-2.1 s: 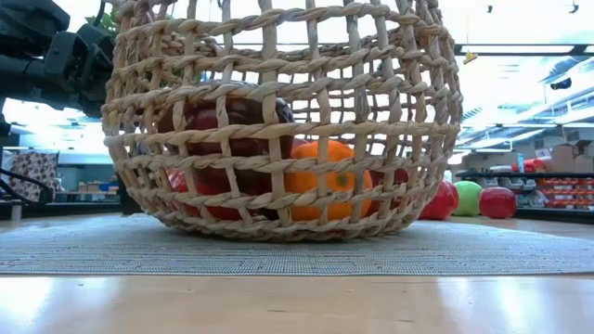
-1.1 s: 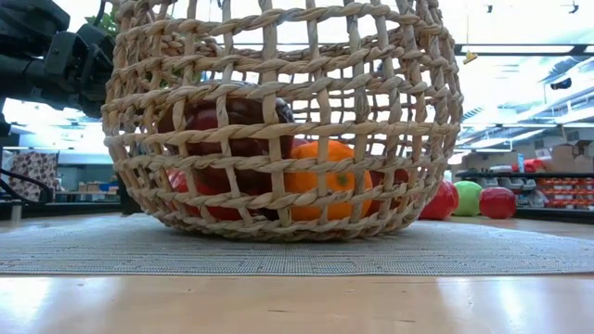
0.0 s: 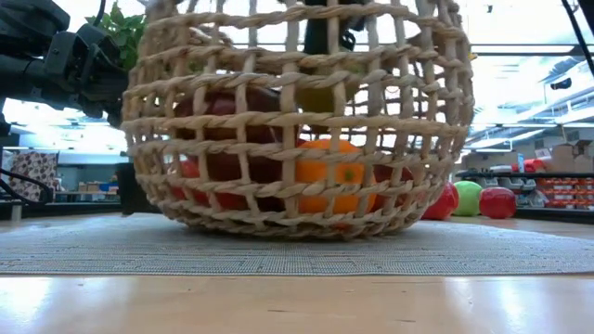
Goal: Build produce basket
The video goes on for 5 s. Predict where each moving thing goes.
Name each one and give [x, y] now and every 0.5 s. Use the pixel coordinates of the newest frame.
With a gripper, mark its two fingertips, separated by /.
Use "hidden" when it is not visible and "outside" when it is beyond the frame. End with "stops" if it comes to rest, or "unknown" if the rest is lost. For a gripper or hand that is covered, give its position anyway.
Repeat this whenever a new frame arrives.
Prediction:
green apple: [327, 85] [331, 103] [335, 121] [340, 139] stops
red apple: [432, 199] [432, 199] [432, 199] [432, 199] [432, 199] [432, 200] [426, 200] [415, 178] hidden hidden hidden
robot's right gripper: [303, 78]/[308, 96] [329, 101]/[324, 116] outside/[316, 8] [388, 33]/[396, 51] [407, 139]/[425, 143] [417, 193]/[438, 189] [402, 204]/[425, 201] [404, 183]/[424, 185] [382, 50]/[392, 81] outside outside

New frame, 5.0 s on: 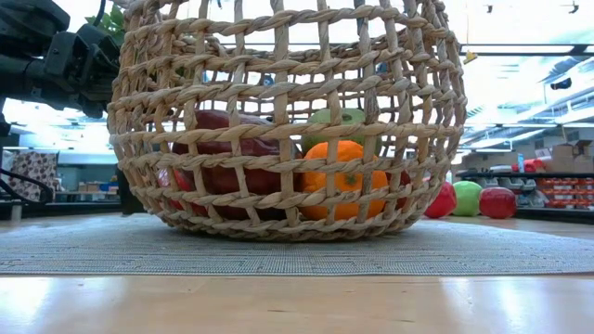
green apple: [340, 139] [340, 139] [340, 139] [340, 139] [340, 139] [340, 139] [344, 140] [359, 143] [356, 147] stops
red apple: hidden hidden hidden hidden hidden hidden [264, 45] [282, 87] [293, 0] [269, 82] [227, 115]
robot's right gripper: outside outside outside outside outside outside [254, 49]/[263, 67] [281, 98]/[279, 113] outside/[288, 4] outside/[312, 34] outside

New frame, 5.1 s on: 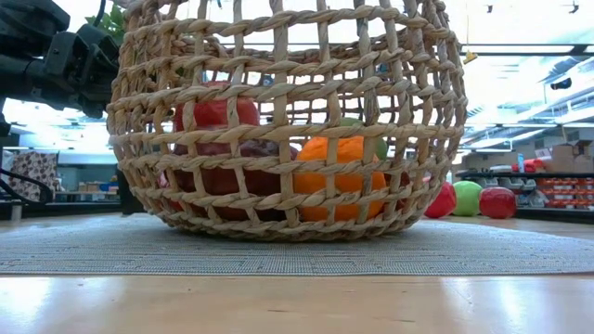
red apple: [217, 120] [215, 142] [213, 151] stops
red apple: [438, 199] [438, 199] [438, 199] [438, 199] [443, 199] [451, 199] hidden hidden hidden hidden hidden
robot's right gripper: outside [319, 83]/[332, 86] [373, 153]/[387, 154] [401, 180]/[419, 177] [415, 204]/[437, 203] [415, 204]/[436, 203] [363, 101]/[378, 115] outside/[350, 5] outside outside outside

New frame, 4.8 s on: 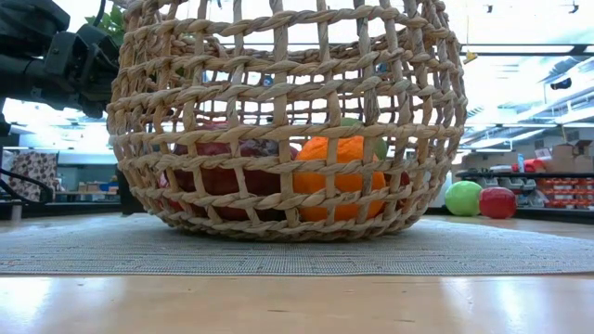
dark red apple: [497, 203] [497, 203] [497, 203] [497, 203] [497, 203] [497, 203] [497, 203] [497, 203] [497, 203] [499, 203] [510, 202]
robot's right gripper: outside outside outside [246, 56]/[245, 80] [240, 46]/[243, 77] outside/[275, 16] [339, 86]/[359, 79] [414, 149]/[441, 144] [468, 190]/[496, 177] [476, 208]/[503, 194] [488, 215]/[513, 199]

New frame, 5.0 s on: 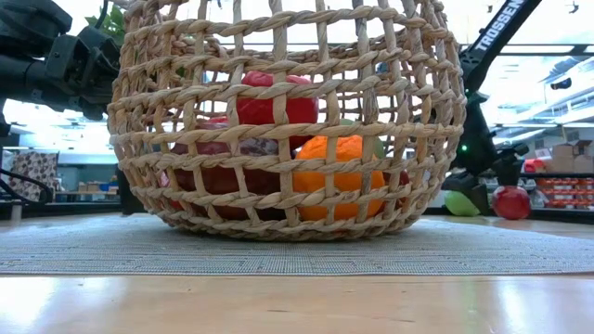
robot's right gripper: [488, 215]/[513, 199] [499, 209]/[525, 191] [494, 210]/[520, 193] [500, 212]/[522, 197] [482, 203]/[499, 191] [388, 101]/[404, 111] outside outside outside outside outside

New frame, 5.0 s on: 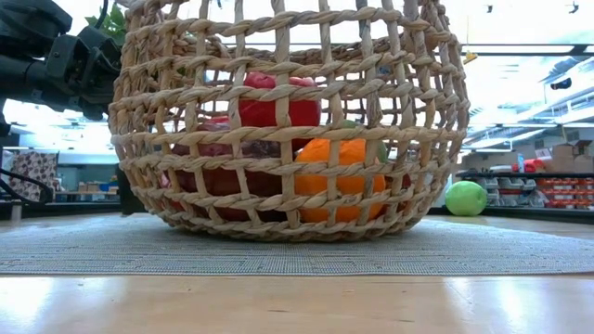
red apple: [279, 113] [278, 113] [278, 113] [271, 113] [255, 115] [239, 116] [232, 117] stops
dark red apple: hidden hidden hidden [296, 16] [295, 56] [293, 95] [292, 111] stops
robot's right gripper: outside outside outside [274, 3]/[283, 28] [293, 23]/[275, 49] outside/[293, 12] [350, 40]/[359, 42] [404, 123]/[423, 115] [430, 173]/[451, 162] [447, 210]/[465, 193] [456, 213]/[473, 194]

